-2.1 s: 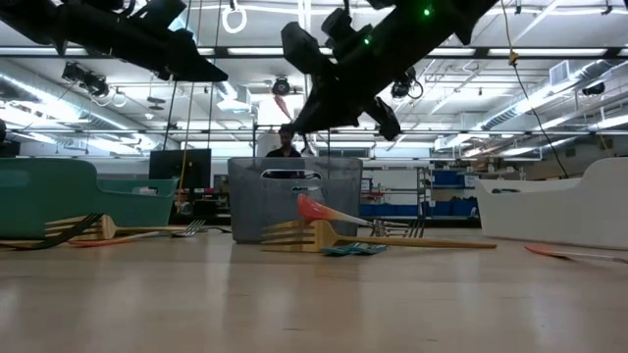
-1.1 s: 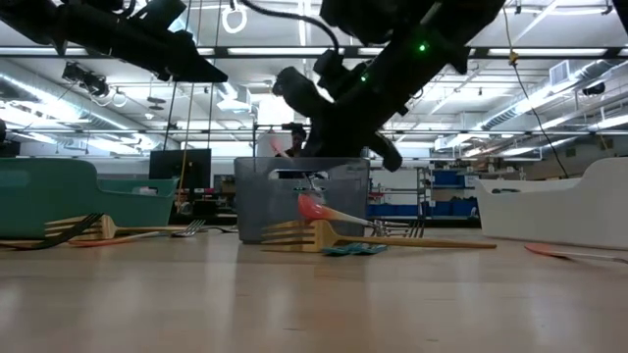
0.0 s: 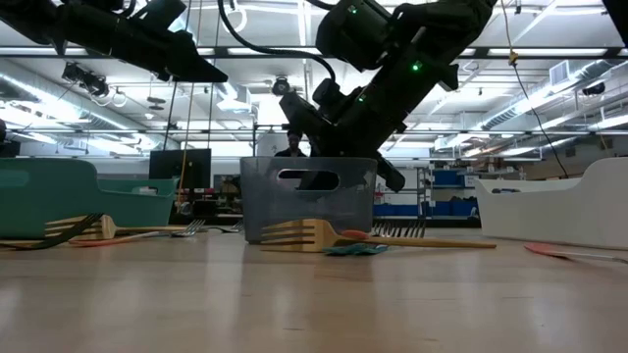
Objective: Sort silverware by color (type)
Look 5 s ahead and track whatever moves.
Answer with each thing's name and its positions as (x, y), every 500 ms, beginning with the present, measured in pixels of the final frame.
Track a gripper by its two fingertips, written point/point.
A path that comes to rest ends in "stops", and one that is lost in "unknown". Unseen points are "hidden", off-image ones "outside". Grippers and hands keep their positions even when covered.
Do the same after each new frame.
robot's left gripper: (222, 77)/(227, 77) (222, 78)/(227, 78) (222, 83)/(226, 82) (228, 113)/(231, 111) (221, 153)/(225, 151) (217, 181)/(220, 179) (195, 172)/(196, 167) (168, 202)/(171, 199) (165, 225)/(169, 228) (159, 225)/(165, 228) (158, 242)/(163, 243)
robot's right gripper: (299, 194)/(306, 198) (294, 179)/(308, 187) (304, 153)/(317, 160) (340, 122)/(349, 128) (361, 132)/(368, 135) (369, 132)/(377, 133) (381, 151)/(388, 150) (384, 148)/(390, 147) (383, 143)/(389, 142) (383, 140)/(388, 139) (384, 134)/(389, 133)

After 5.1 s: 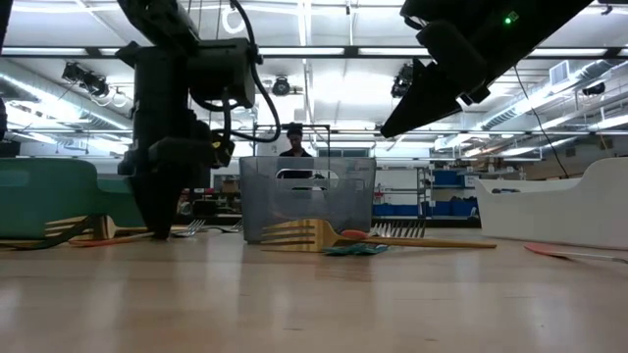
red-handled metal fork: (138, 235) (142, 234) (148, 204) (168, 161) (196, 121) (229, 105) (263, 90) (282, 118) (296, 156) (297, 177) (299, 186)
robot's left gripper: (159, 241)/(163, 243) (164, 240)/(165, 241) (171, 212)/(171, 212) (188, 160)/(188, 161) (203, 119)/(204, 119) (245, 104)/(244, 104) (274, 86)/(273, 86) (307, 82)/(306, 82) (302, 154)/(301, 155) (305, 175)/(304, 175) (305, 191)/(304, 191)
robot's right gripper: (383, 134)/(388, 133) (383, 133)/(388, 133) (384, 134)/(389, 134) (385, 137)/(390, 136) (383, 132)/(388, 131) (388, 135)/(393, 133) (402, 127)/(406, 126) (404, 124)/(408, 123) stops

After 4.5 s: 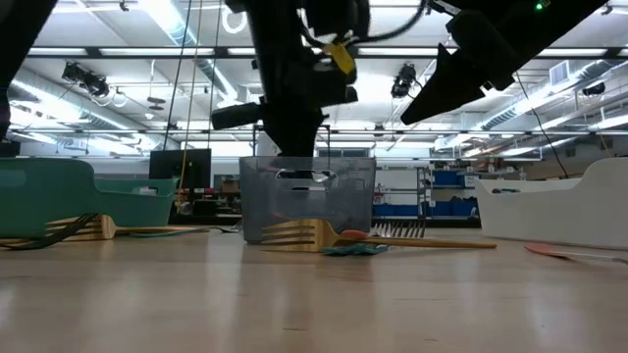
red-handled metal fork: (297, 177) (299, 186) (303, 191) (307, 211) (308, 220) stops
robot's left gripper: (305, 175)/(304, 175) (305, 191)/(304, 191) (311, 195)/(307, 197) (319, 190)/(302, 196) (309, 152)/(294, 160) (267, 106)/(257, 109) (231, 136)/(221, 139) (213, 182)/(205, 187) (210, 215)/(207, 220) (214, 224)/(216, 226) (210, 227)/(214, 229)

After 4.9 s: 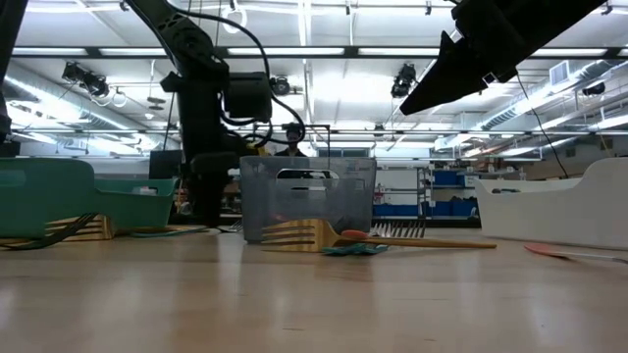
teal-handled metal fork: (186, 230) (187, 230) (188, 230) (188, 230) (202, 204) (211, 177) (168, 152) (98, 138) (83, 143) (83, 151) (85, 160)
wooden fork: (124, 228) (124, 228) (124, 228) (124, 228) (137, 228) (142, 228) stops
robot's left gripper: (212, 225)/(215, 227) (212, 233)/(214, 235) (212, 237)/(213, 238) (214, 236)/(215, 237) (227, 197)/(227, 197) (227, 175)/(228, 174) (196, 148)/(196, 147) (121, 148)/(122, 148) (87, 144)/(88, 143) (94, 163)/(95, 163) (97, 168)/(97, 168)
robot's right gripper: (403, 111)/(406, 111) (403, 111)/(406, 111) (403, 111)/(406, 111) (403, 112)/(406, 111) (402, 111)/(405, 110) (399, 107)/(402, 107) (398, 105)/(401, 105) (395, 104)/(398, 103) (382, 106)/(386, 104) (368, 96)/(371, 94) (373, 109)/(376, 107)

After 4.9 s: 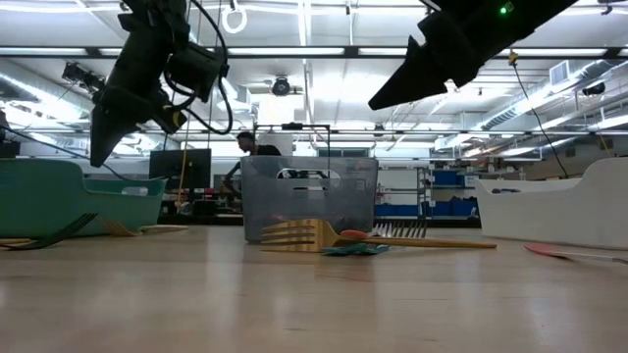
green plastic bin: (77, 198) (82, 198) (88, 199) (92, 199) (94, 199) (98, 199) (99, 199) (99, 199) (92, 199) (84, 199) (84, 199)
teal-handled metal fork: (83, 157) (91, 173) (98, 189) hidden hidden hidden hidden hidden hidden hidden hidden
wooden fork: (142, 228) (146, 228) (149, 228) (151, 228) (154, 228) (159, 229) (161, 229) stops
robot's left gripper: (95, 166)/(95, 166) (86, 194)/(87, 194) (114, 200)/(115, 200) (116, 200)/(120, 201) (115, 201)/(121, 200) (138, 203)/(145, 200) (179, 159)/(185, 155) (196, 200)/(204, 200) (165, 213)/(173, 217) (172, 223)/(182, 226) (162, 235)/(172, 239)
robot's right gripper: (371, 106)/(374, 105) (371, 103)/(375, 102) (371, 102)/(374, 101) (371, 102)/(374, 101) (370, 102)/(373, 101) (370, 101)/(373, 100) (371, 103)/(372, 100) (377, 113)/(376, 108) (382, 114)/(380, 110) stops

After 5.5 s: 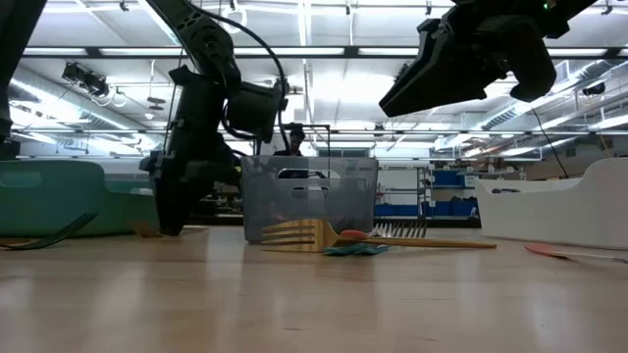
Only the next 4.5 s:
wooden fork: (167, 229) (182, 228) (217, 205) (262, 171) (310, 136) (337, 112) (358, 79) (371, 52) (383, 47) (398, 54)
robot's left gripper: (166, 238)/(173, 241) (174, 237)/(174, 238) (201, 208)/(202, 208) (252, 173)/(252, 173) (298, 143)/(298, 144) (315, 128)/(314, 129) (343, 82)/(343, 84) (357, 55)/(356, 57) (357, 53)/(357, 55) (361, 42)/(356, 61)
robot's right gripper: (386, 113)/(383, 108) (386, 113)/(383, 108) (385, 114)/(382, 109) (354, 92)/(356, 91) (381, 83)/(386, 87) (370, 35)/(375, 44) (365, 46)/(373, 63) (348, 45)/(359, 70) (350, 54)/(353, 61) (356, 59)/(357, 61)

